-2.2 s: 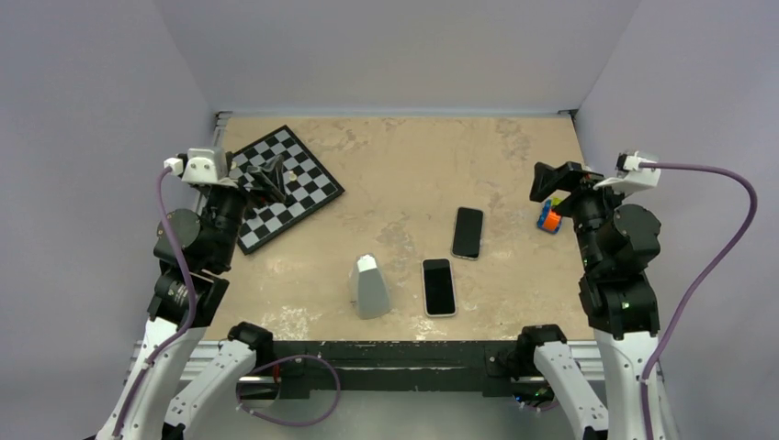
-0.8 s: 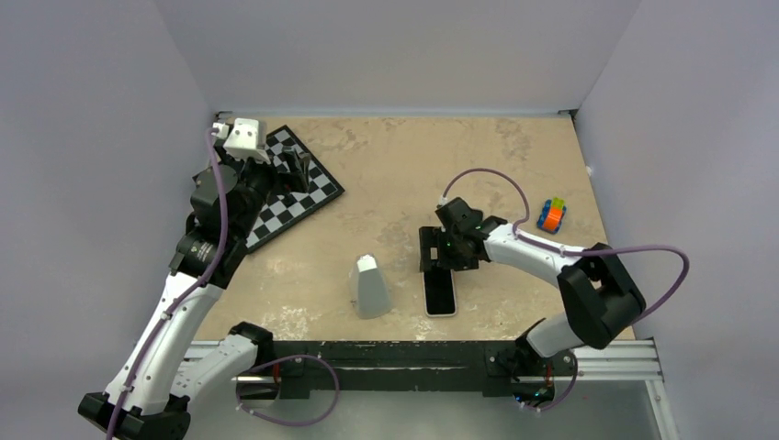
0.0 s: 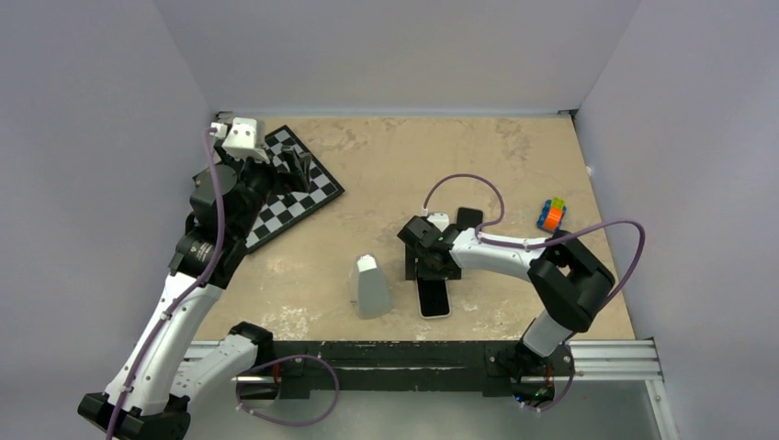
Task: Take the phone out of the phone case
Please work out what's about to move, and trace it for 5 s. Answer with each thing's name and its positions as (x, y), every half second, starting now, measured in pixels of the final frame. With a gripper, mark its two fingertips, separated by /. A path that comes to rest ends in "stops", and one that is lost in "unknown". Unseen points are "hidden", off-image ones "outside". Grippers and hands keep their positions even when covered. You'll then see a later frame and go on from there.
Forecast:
phone in a white case: (432, 288) (432, 281) (434, 251) (432, 216) (422, 194) (409, 191) (410, 200) (414, 200) (412, 189) (410, 171) (406, 162)
robot's left gripper: (266, 148)/(308, 153) (266, 149)/(308, 153) (281, 149)/(318, 153) (363, 174)/(387, 187) (388, 197)/(404, 208) (396, 203)/(398, 204) (397, 216)/(398, 218) (400, 217)/(400, 219) (392, 202)/(396, 212) (347, 165)/(365, 173) (352, 179)/(363, 180)
robot's right gripper: (416, 277)/(446, 276) (417, 277)/(443, 275) (422, 236)/(448, 238) (438, 180)/(460, 193) (424, 168)/(441, 185) (403, 169)/(422, 182) (437, 191)/(466, 180) (428, 216)/(437, 197) (426, 199)/(426, 197) (425, 156)/(426, 156) (419, 151)/(419, 150)

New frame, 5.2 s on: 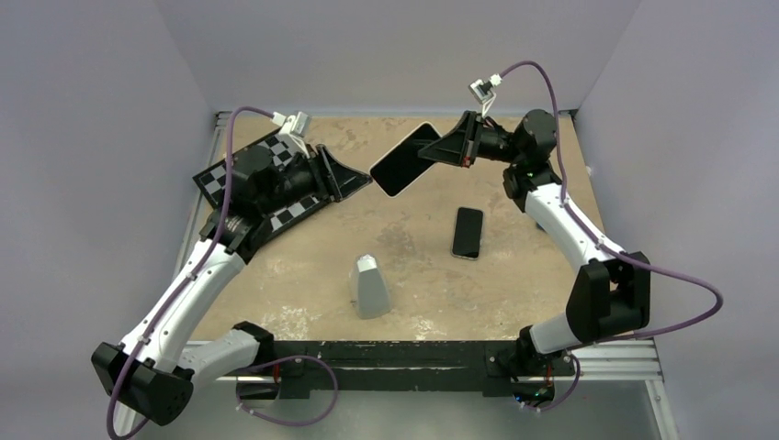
phone in a white case: (405, 159) (413, 165) (421, 165) (420, 167) (418, 166) (411, 165) (404, 164) (393, 149) (385, 133) (381, 138) (377, 149)
robot's left gripper: (359, 174)/(370, 176) (378, 176)/(378, 176) (385, 183)/(385, 183) (381, 187)/(381, 188) (377, 158)/(379, 187) (370, 150)/(384, 166) (392, 169)/(396, 175) (388, 165)/(390, 167) (382, 143)/(383, 143) (372, 131)/(383, 132) (386, 132)/(387, 132)
robot's right gripper: (419, 153)/(419, 152) (423, 158)/(423, 157) (432, 160)/(431, 158) (422, 152)/(420, 153) (429, 148)/(427, 147) (414, 150)/(414, 149) (411, 153)/(410, 151) (408, 155)/(405, 146) (385, 170)/(382, 166) (375, 176)/(375, 175) (381, 189)/(380, 188)

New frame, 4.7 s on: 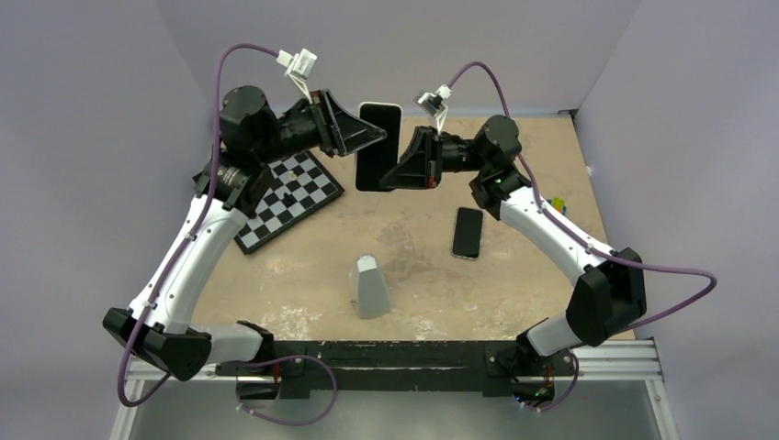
phone in a white case: (379, 147) (376, 151) (376, 152) (374, 152) (364, 147) (364, 144) (364, 148) (363, 154) (359, 160) (351, 160) (351, 161)
robot's left gripper: (378, 129)/(385, 131) (381, 130)/(383, 130) (380, 130)/(381, 129) (382, 133)/(382, 133) (375, 126)/(374, 125) (374, 123)/(373, 123) (374, 122)/(373, 121) (379, 122)/(378, 120) (368, 136)/(367, 135) (355, 131)/(356, 131) (357, 134)/(357, 133)
robot's right gripper: (379, 183)/(378, 182) (383, 193)/(380, 187) (386, 198)/(382, 193) (380, 202)/(380, 200) (371, 195)/(371, 190) (371, 193)/(372, 186) (369, 194)/(369, 186) (362, 171)/(362, 171) (385, 166)/(395, 153) (370, 189)/(368, 180) (356, 176)/(355, 167)

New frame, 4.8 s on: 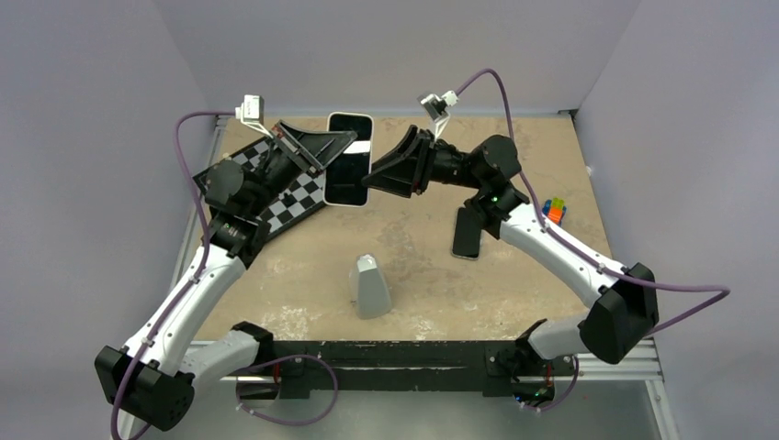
phone in a white case: (348, 159) (355, 165) (359, 175) (356, 177) (360, 157) (360, 162) (359, 165) (354, 163) (349, 156) (345, 144) (337, 147)
robot's left gripper: (354, 133)/(354, 132) (357, 141)/(358, 141) (364, 162)/(369, 164) (368, 167)/(369, 168) (362, 134)/(363, 133) (367, 141)/(367, 141) (366, 144)/(366, 144) (364, 145)/(364, 145) (362, 138)/(361, 137) (359, 121)/(358, 120) (339, 125)/(341, 125)
robot's right gripper: (362, 181)/(360, 173) (351, 178)/(351, 178) (363, 186)/(362, 184) (363, 197)/(362, 195) (382, 212)/(377, 198) (389, 213)/(381, 197) (383, 207)/(381, 203) (376, 209)/(375, 207) (373, 204)/(372, 202) (364, 190)/(363, 186) (365, 189)/(377, 165)

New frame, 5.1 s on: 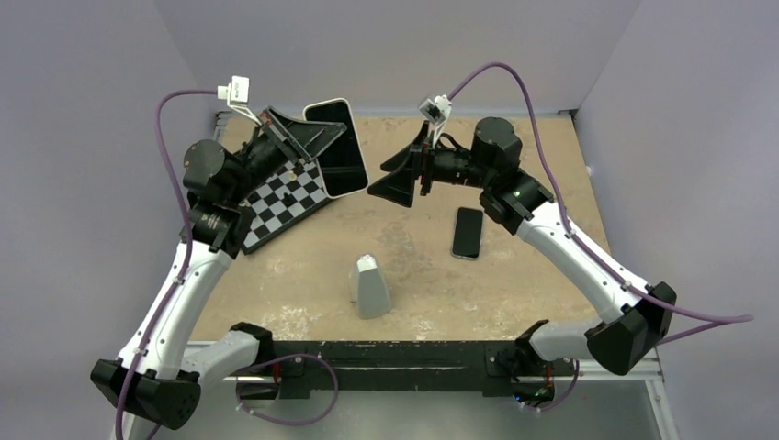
phone in a white case: (336, 148) (346, 163) (346, 160) (347, 156) (348, 153) (340, 139) (335, 132) (342, 132) (344, 125) (344, 114) (339, 107)
robot's left gripper: (343, 124)/(344, 124) (352, 141)/(352, 140) (351, 135)/(351, 134) (357, 129)/(356, 128) (356, 129)/(356, 129) (352, 118)/(351, 117) (345, 109)/(343, 108) (350, 113)/(350, 112) (354, 93)/(352, 92) (349, 86)/(346, 85) (345, 82)/(341, 81)
robot's right gripper: (369, 187)/(382, 165) (375, 176)/(377, 162) (374, 181)/(373, 172) (378, 193)/(376, 188) (375, 192)/(373, 189) (366, 180)/(365, 177) (347, 168)/(347, 165) (362, 181)/(366, 170) (364, 182)/(373, 160) (350, 168)/(361, 141) (330, 162)/(343, 131)

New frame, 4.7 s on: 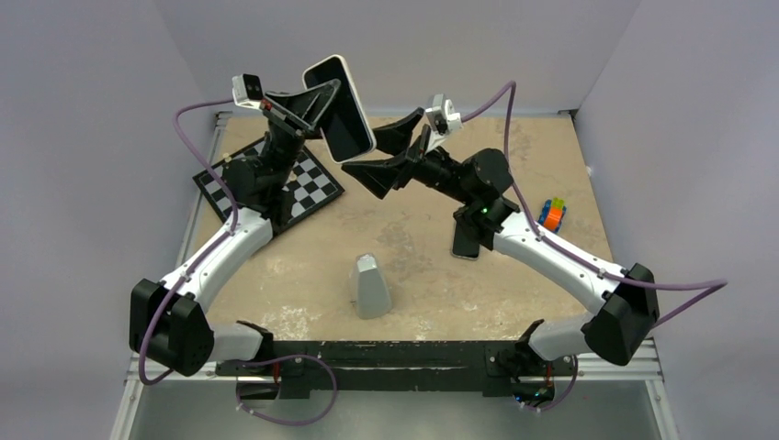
phone in a white case: (340, 108) (338, 106) (334, 105) (329, 114) (331, 125) (334, 138) (337, 144) (340, 147) (340, 147) (339, 146) (334, 137)
robot's left gripper: (344, 82)/(340, 81) (344, 81)/(340, 81) (339, 76)/(336, 75) (328, 92)/(325, 89) (340, 105)/(338, 102) (345, 113)/(344, 113) (352, 118)/(351, 118) (352, 121)/(353, 121) (352, 121)/(353, 122) (353, 121)/(353, 121) (351, 111)/(351, 111)
robot's right gripper: (343, 164)/(354, 135) (326, 158)/(339, 131) (328, 147)/(334, 138) (314, 155)/(321, 146) (335, 145)/(342, 138) (368, 171)/(379, 157) (370, 211)/(369, 189) (362, 198)/(359, 183) (362, 197)/(359, 185) (359, 192)/(358, 189) (357, 180)/(357, 179)

